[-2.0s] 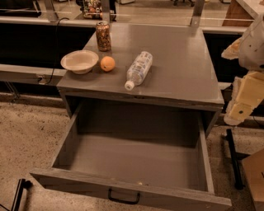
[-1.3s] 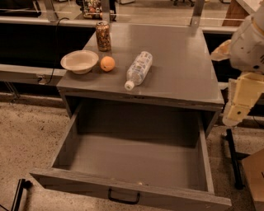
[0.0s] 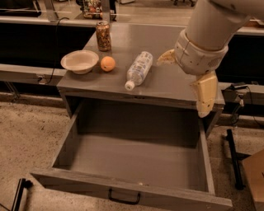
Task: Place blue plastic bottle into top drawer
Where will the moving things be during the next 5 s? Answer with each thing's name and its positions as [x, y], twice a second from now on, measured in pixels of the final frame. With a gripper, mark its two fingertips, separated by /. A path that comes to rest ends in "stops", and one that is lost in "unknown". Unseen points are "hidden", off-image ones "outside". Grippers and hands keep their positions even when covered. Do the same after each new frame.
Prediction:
clear plastic bottle with blue label: [139, 70] [139, 70] [139, 70] [139, 70] [139, 70] [139, 70] [139, 70] [139, 70] [142, 72] [146, 74] [149, 77]
robot gripper with yellow fingers: [158, 63]/[202, 116] [152, 59]/[199, 111] [146, 57]/[197, 104] [140, 56]/[194, 96] [132, 54]/[186, 84] [124, 53]/[179, 72] [126, 55]/[178, 66] [132, 58]/[181, 67] [136, 62]/[177, 71] [138, 68]/[169, 75] [141, 73]/[162, 80]

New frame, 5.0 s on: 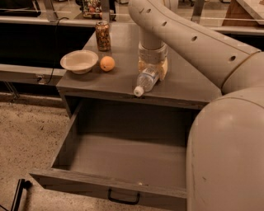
clear plastic bottle with blue label: [149, 77] [145, 77] [140, 78] [137, 82] [139, 93] [141, 103] [143, 114] [145, 122] [147, 130] [148, 139] [148, 147]
robot gripper with yellow fingers: [141, 73]/[162, 80] [139, 72]/[158, 83] [137, 72]/[155, 86] [137, 76]/[153, 92] [141, 88]/[154, 103] [145, 99]/[155, 114] [150, 111]/[157, 127] [154, 120]/[159, 135] [156, 128]/[159, 144] [157, 136]/[159, 152] [157, 145]/[159, 160]

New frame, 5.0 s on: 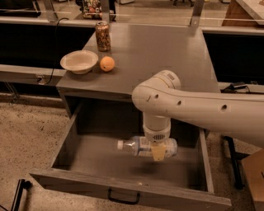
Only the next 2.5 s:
clear plastic bottle with blue label: [148, 147] [150, 149] [151, 151] stops
robot gripper with yellow fingers: [157, 145]/[159, 160] [159, 147]/[160, 163] [161, 149]/[161, 165] [161, 142]/[163, 172] [158, 133]/[166, 179] [156, 133]/[167, 181]

